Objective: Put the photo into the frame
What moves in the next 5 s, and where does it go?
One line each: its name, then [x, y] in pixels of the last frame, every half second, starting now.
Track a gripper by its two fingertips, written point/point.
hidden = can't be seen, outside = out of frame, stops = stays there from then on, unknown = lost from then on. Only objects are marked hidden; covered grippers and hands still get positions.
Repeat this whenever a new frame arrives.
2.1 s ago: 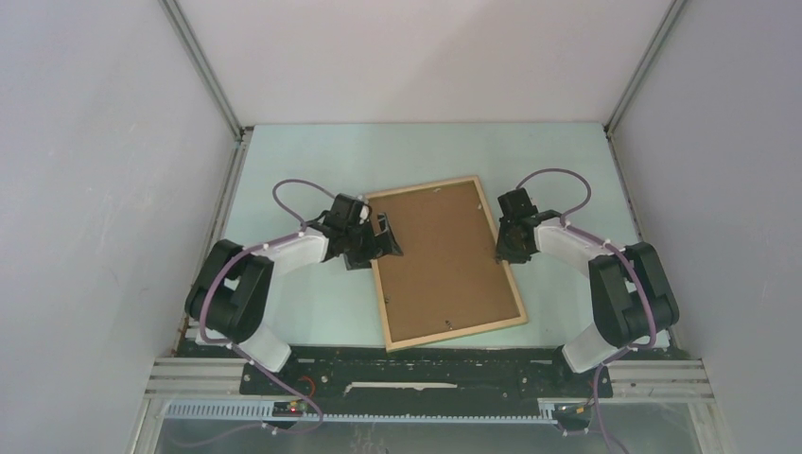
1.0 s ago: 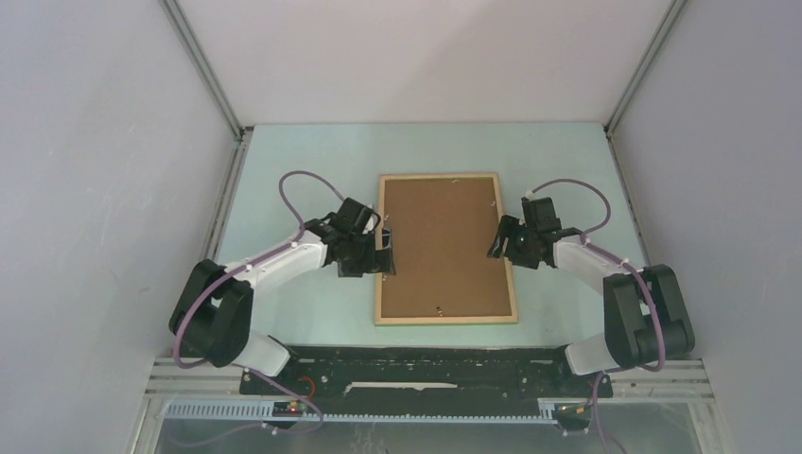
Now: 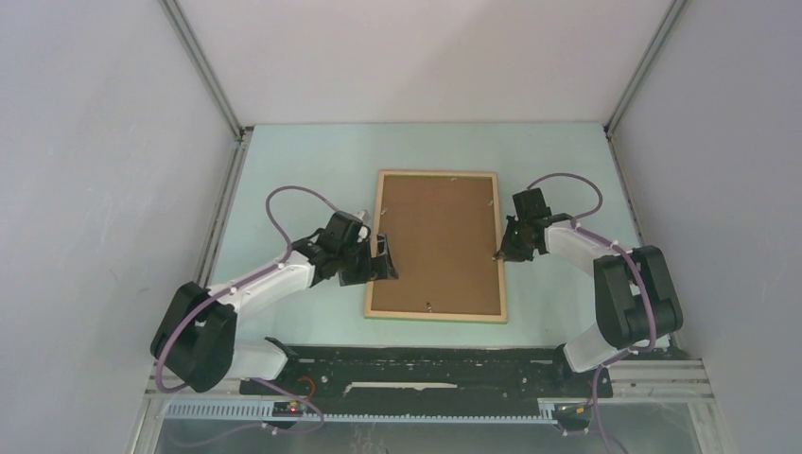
robot's right gripper: [502, 257]/[502, 257] [501, 251]/[510, 254] [495, 252]/[503, 254] [496, 254]/[504, 256] [499, 254]/[505, 256] [492, 249]/[510, 253] [495, 263]/[506, 264] [495, 263]/[505, 265] [501, 263]/[502, 263] [490, 255]/[511, 258] [485, 251]/[502, 254]

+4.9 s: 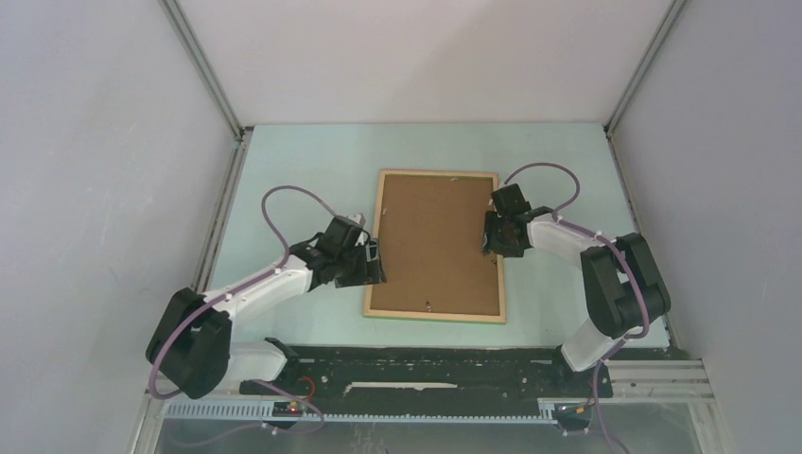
robot's left gripper: [360, 281]/[384, 279] [362, 277]/[377, 276] [362, 274]/[379, 273] [363, 274]/[378, 273] [368, 271]/[378, 270] [371, 270]/[377, 269] [369, 269]/[377, 267] [368, 268]/[375, 267] [368, 272]/[374, 271] [367, 270]/[372, 269] [354, 262]/[359, 262]

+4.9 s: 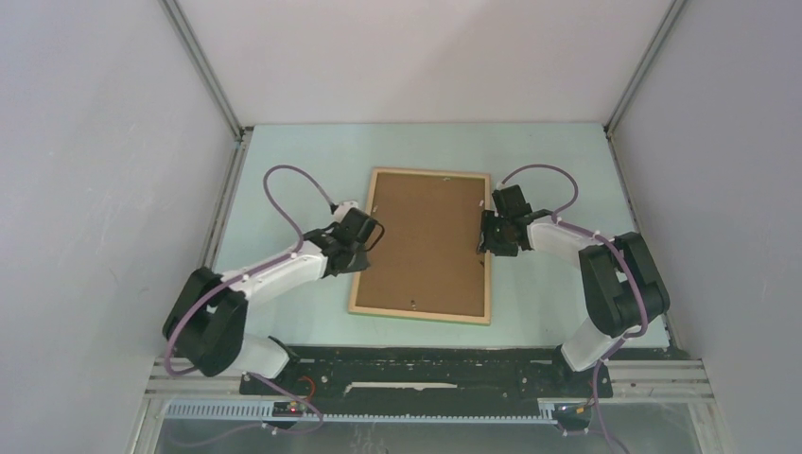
robot's left gripper: [354, 263]/[359, 262] [359, 267]/[369, 266] [356, 266]/[367, 264] [349, 270]/[363, 267] [356, 268]/[363, 267] [342, 266]/[369, 261] [348, 224]/[374, 217] [357, 212]/[375, 207] [359, 215]/[375, 210] stops

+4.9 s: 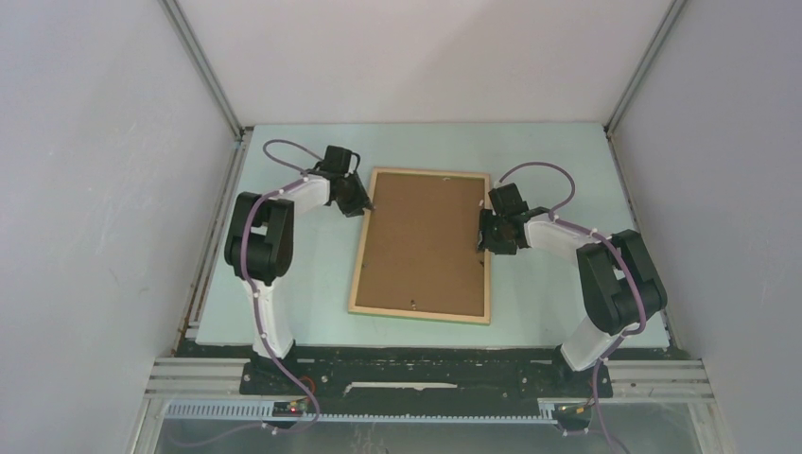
robot's left gripper: [364, 212]/[371, 208] [363, 212]/[369, 208] [353, 213]/[359, 211] [350, 205]/[360, 202] [338, 260]/[367, 248] [360, 272]/[383, 260] [370, 283]/[393, 273] [368, 292]/[392, 282] [377, 293]/[400, 284] [401, 315]/[425, 311] [417, 310]/[442, 307]
robot's right gripper: [479, 249]/[495, 251] [479, 249]/[495, 251] [478, 248]/[494, 249] [478, 247]/[494, 249] [476, 248]/[495, 250] [466, 241]/[485, 244] [473, 239]/[492, 241] [470, 205]/[490, 210] [465, 204]/[485, 209] [427, 181]/[445, 186] [440, 193]/[461, 199]

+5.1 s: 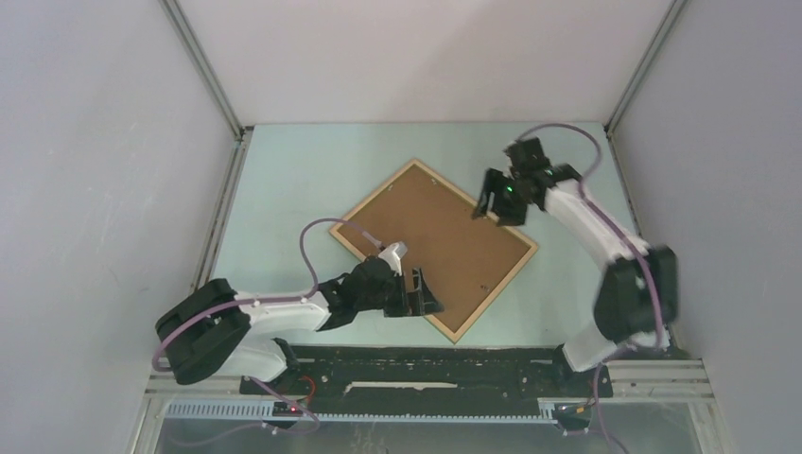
wooden picture frame: [434, 243] [434, 243] [433, 239] [423, 237] [402, 247] stops
robot's left gripper: [418, 308]/[442, 307] [399, 276]/[425, 278] [359, 235]/[390, 239] [345, 203]/[379, 212] [337, 200]/[371, 207] [338, 204]/[373, 212] stops
robot's right gripper: [472, 217]/[494, 223] [513, 280]/[529, 291] [503, 274]/[512, 280] [501, 253]/[501, 254] [484, 237]/[484, 237] [482, 232]/[498, 234] [472, 248]/[490, 251] stops

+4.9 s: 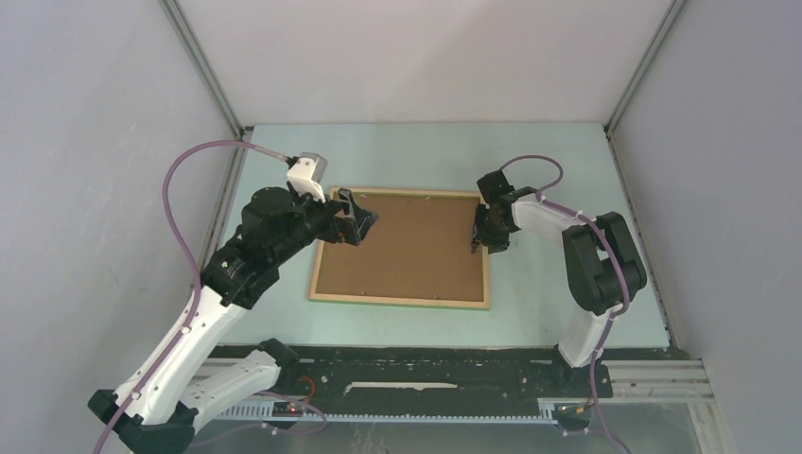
robot's right gripper: [475, 249]/[488, 252] [481, 250]/[487, 251] [479, 253]/[493, 255] [481, 251]/[494, 253] [480, 253]/[493, 255] [479, 254]/[489, 255] [485, 255]/[487, 255] [481, 253]/[494, 255] [489, 250]/[514, 252] [483, 276]/[506, 279] [479, 287]/[496, 291]

